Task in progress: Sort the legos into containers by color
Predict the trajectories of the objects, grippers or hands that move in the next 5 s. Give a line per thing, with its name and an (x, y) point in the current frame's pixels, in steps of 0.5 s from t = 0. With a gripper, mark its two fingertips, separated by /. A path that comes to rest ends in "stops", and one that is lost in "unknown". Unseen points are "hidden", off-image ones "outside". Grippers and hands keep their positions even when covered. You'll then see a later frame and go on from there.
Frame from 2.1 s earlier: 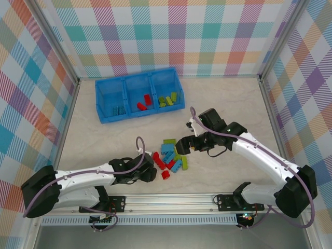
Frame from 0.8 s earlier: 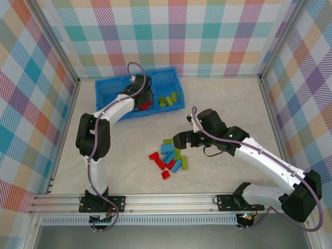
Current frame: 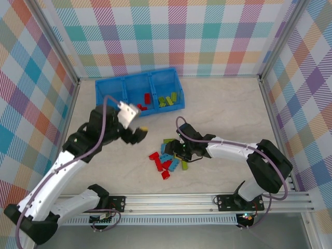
long red lego brick: (159, 164) (157, 165) (151, 167) (148, 169) stops
blue lego brick: (166, 158) (163, 157) (161, 158) (152, 152) hidden hidden hidden hidden (115, 109) stops
robot's left gripper: (131, 115)/(145, 128) (134, 131)/(143, 148) (132, 130)/(143, 147) (106, 114)/(126, 119) (130, 139)/(147, 138) (142, 150)/(155, 152) (147, 141)/(151, 141) (106, 99)/(109, 98) (105, 96)/(113, 93) (91, 102)/(105, 101) (99, 120)/(118, 128)
robot's right gripper: (166, 152)/(175, 156) (164, 153)/(170, 156) (165, 154)/(168, 155) (150, 118)/(152, 118) (165, 127)/(175, 125) (172, 137)/(184, 135) (174, 138)/(186, 136) (172, 140)/(185, 138) (162, 150)/(176, 144) (146, 160)/(160, 151) (147, 157)/(155, 152)

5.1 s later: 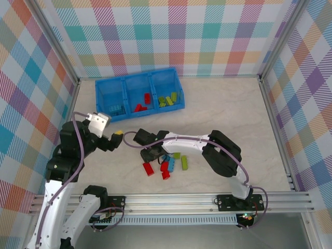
blue lego brick: hidden (168, 147) (168, 147) (168, 147) (168, 147) hidden hidden hidden hidden hidden (112, 106)
robot's left gripper: (101, 121)/(120, 131) (109, 124)/(126, 139) (116, 122)/(131, 138) (110, 123)/(127, 131) (129, 131)/(144, 134) (151, 143)/(169, 145) (158, 143)/(172, 144) (160, 143)/(171, 144) (134, 114)/(145, 112) (99, 101)/(111, 94) (104, 91)/(121, 86)
robot's right gripper: (147, 157)/(155, 153) (153, 140)/(160, 137) (137, 97)/(144, 95) (130, 98)/(141, 94) (162, 124)/(178, 116) (187, 157)/(202, 150) (189, 159)/(205, 154) (187, 157)/(204, 152) (185, 155)/(201, 150) (185, 153)/(200, 149) (175, 142)/(194, 143)

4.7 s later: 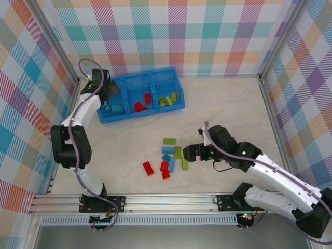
green lego brick: (170, 142) (170, 142) (170, 142) hidden hidden hidden hidden (163, 100) stops
robot's left gripper: (99, 96)/(112, 88) (114, 100)/(134, 106) (117, 128)/(133, 141) (123, 131)/(136, 147) (143, 146)/(147, 168) (148, 150)/(151, 171) (142, 138)/(154, 155) (138, 142)/(146, 162) (139, 148)/(146, 168) stops
robot's right gripper: (185, 152)/(201, 149) (168, 136)/(186, 137) (161, 139)/(177, 139) (166, 139)/(175, 139) (162, 100)/(171, 101) (157, 91)/(171, 92) (166, 104)/(180, 102) (169, 152)/(180, 141) (171, 151)/(179, 142) (171, 154)/(183, 147) (178, 152)/(186, 149)

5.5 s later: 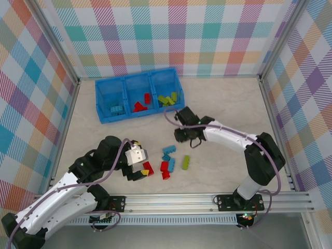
long red lego brick: (148, 169) (148, 169) (148, 169) (148, 169) (148, 169) (146, 147) hidden hidden (134, 91) stops
robot's left gripper: (142, 149)/(148, 170) (140, 145)/(149, 164) (129, 137)/(147, 145) (129, 164)/(145, 158) (141, 168)/(153, 164) (143, 153)/(149, 151) (137, 95)/(142, 94) (133, 93)/(145, 90) (162, 137)/(171, 147) (170, 146)/(173, 150) (159, 122)/(162, 125)
robot's right gripper: (178, 136)/(183, 134) (163, 96)/(167, 94) (162, 95)/(170, 92) (173, 135)/(185, 127) (180, 164)/(192, 157) (179, 159)/(193, 152) (178, 146)/(193, 139) (179, 144)/(195, 138) (181, 151)/(196, 145) stops

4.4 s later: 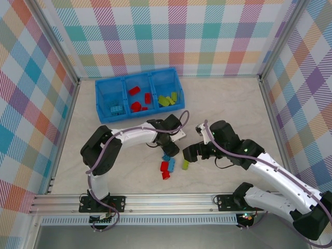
green lego brick: (186, 162) (186, 162) (186, 162) (186, 162) (186, 162) (185, 160) (171, 119) hidden hidden (165, 93) (165, 93)
robot's left gripper: (168, 144)/(174, 152) (168, 136)/(170, 139) (115, 96)/(118, 96) (105, 92)/(116, 89) (139, 116)/(149, 131) (150, 144)/(149, 167) (146, 142)/(147, 164) (142, 133)/(147, 155) (143, 132)/(149, 154) (154, 130)/(167, 136) (155, 156)/(163, 156)
robot's right gripper: (183, 152)/(198, 146) (184, 152)/(198, 146) (181, 150)/(196, 145) (185, 149)/(200, 149) (185, 158)/(199, 160) (183, 162)/(187, 163) (168, 119)/(171, 118) (166, 96)/(170, 95) (165, 94)/(178, 90) (183, 133)/(198, 127) (186, 143)/(202, 141)

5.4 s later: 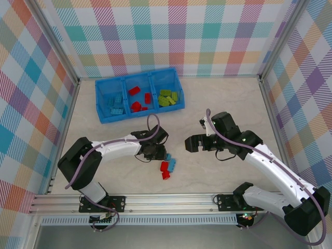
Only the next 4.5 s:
small blue lego brick: (168, 157) hidden hidden hidden hidden hidden hidden (117, 95) stops
robot's left gripper: (159, 157)/(163, 157) (157, 158)/(165, 158) (164, 150)/(177, 152) (165, 147)/(170, 149) (117, 106)/(121, 104) (106, 102)/(114, 98) (134, 105)/(143, 103) (168, 151)/(177, 154) (170, 160)/(176, 163) (173, 159)/(177, 161)
robot's right gripper: (186, 144)/(202, 142) (186, 144)/(202, 142) (187, 145)/(202, 143) (187, 146)/(202, 145) (182, 149)/(196, 148) (185, 149)/(198, 148) (188, 147)/(203, 146) (191, 156)/(206, 155) (192, 162)/(207, 161) (192, 162)/(207, 161)

